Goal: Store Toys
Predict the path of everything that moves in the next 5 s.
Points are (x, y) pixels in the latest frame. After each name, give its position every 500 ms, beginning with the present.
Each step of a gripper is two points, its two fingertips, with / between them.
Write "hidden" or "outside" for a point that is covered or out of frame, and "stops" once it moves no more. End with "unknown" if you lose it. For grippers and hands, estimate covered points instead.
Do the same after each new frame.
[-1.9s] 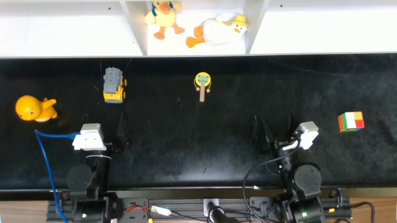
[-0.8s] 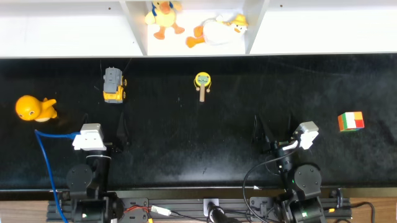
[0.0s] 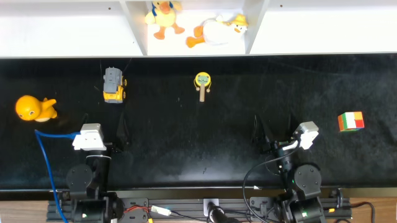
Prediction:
robot's left gripper: (89, 113)/(122, 113) (91, 113)/(122, 113) (38, 119)/(80, 108) outside/(20, 80) outside/(5, 88) (4, 123)/(39, 107) (5, 130)/(40, 115) (10, 123)/(44, 112) (14, 116)/(46, 108) (20, 113)/(43, 107) (25, 110)/(36, 107)

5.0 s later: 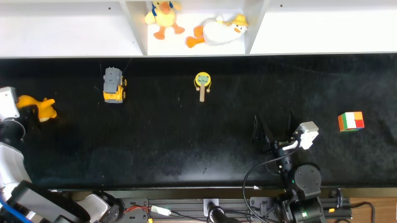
orange dinosaur toy: (34, 108) (33, 77) (32, 45) (30, 34) (32, 29) (36, 27) stops
robot's left gripper: (25, 110)/(36, 107) (15, 95)/(19, 94) (28, 43)/(32, 43) (25, 37)/(29, 37) (27, 31)/(31, 31) (33, 30)/(37, 29) (31, 30)/(35, 29) (27, 29)/(40, 27) (23, 29)/(49, 27) (21, 32)/(54, 28) (12, 41)/(50, 37)

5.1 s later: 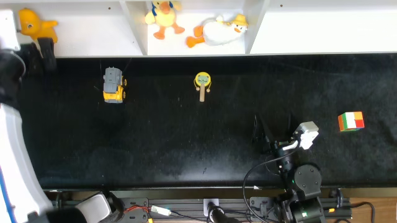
yellow and grey toy truck: (114, 85) (114, 85) (114, 85) (114, 85) (114, 85) (114, 85) (113, 85) (112, 86) (104, 70) (100, 55) (101, 41)
robot's left gripper: (12, 47)/(50, 42) (57, 78)/(90, 78) (92, 87)/(122, 88) (97, 84)/(125, 84) (101, 84)/(129, 85) (101, 84)/(127, 84) (105, 82)/(122, 82) (105, 83)/(121, 83) (93, 69)/(112, 69) (90, 42)/(108, 42) (91, 32)/(109, 32)

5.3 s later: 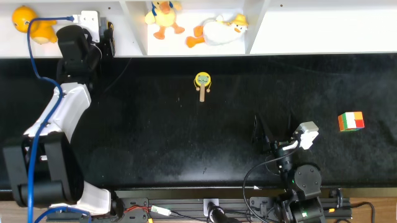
robot's left gripper: (92, 29)/(110, 30) (88, 28)/(114, 29) (80, 28)/(113, 29) (75, 58)/(110, 59) (74, 99)/(111, 99) (80, 105)/(115, 105) (75, 110)/(111, 107) (83, 111)/(116, 109) (95, 113)/(127, 113) stops

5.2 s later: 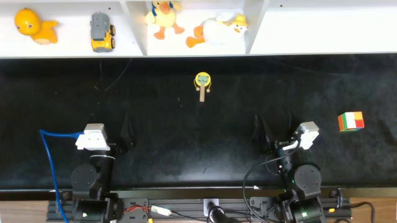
yellow rattle drum: (202, 84) (202, 84) (202, 84) (202, 84) (202, 84) hidden hidden hidden (231, 87) (281, 68) (299, 50)
robot's right gripper: (258, 115)/(286, 112) (243, 125)/(268, 117) (236, 111)/(267, 103) (197, 104)/(229, 96) (188, 100)/(217, 95) (188, 99)/(211, 97) (197, 97)/(200, 97) (203, 106)/(203, 106) (224, 113)/(224, 113) (286, 94)/(286, 94) (290, 62)/(290, 62)

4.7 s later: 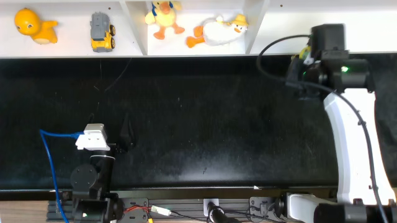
yellow rattle drum: (306, 59) (294, 43) (282, 28) (279, 26) stops
robot's right gripper: (298, 78)/(298, 78) (284, 55)/(284, 55) (281, 40)/(281, 40) (269, 39)/(282, 39) (274, 60)/(305, 69) (344, 96)/(360, 129) (353, 110)/(366, 140) (348, 110)/(360, 139) (349, 109)/(357, 132) (348, 112)/(354, 128) (347, 117)/(352, 128)

